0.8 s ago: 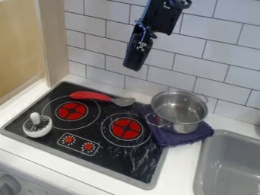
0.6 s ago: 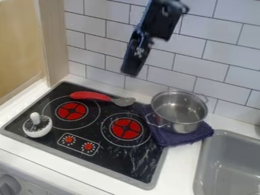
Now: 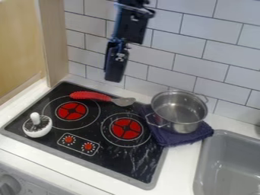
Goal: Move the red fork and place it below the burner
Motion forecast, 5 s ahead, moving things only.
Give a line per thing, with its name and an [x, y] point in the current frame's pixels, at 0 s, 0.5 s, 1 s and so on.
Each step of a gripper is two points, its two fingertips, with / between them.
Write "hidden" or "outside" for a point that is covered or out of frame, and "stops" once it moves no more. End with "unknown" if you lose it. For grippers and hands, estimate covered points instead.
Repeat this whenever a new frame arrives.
red-handled spoon: [102, 98] [102, 98] [102, 98] [102, 98] [102, 97] [101, 94] [101, 87] [98, 81] [99, 96] [106, 136] [115, 156]
black robot gripper: [113, 81]/[113, 71] [89, 86]/[90, 78] [73, 94]/[76, 85] [77, 99]/[79, 89] [79, 100]/[81, 92] [77, 96]/[79, 91] [74, 84]/[77, 81] [66, 79]/[72, 75] [63, 92]/[71, 88] [66, 128]/[76, 123] [79, 150]/[88, 144]

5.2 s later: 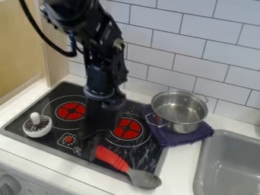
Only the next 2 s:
red-handled spoon: [119, 165] [122, 164] [125, 161] stops
black robot gripper: [84, 159]/[93, 153] [88, 160]/[96, 154] [89, 157]/[99, 148] [88, 146]/[100, 136] [88, 137]/[100, 127]

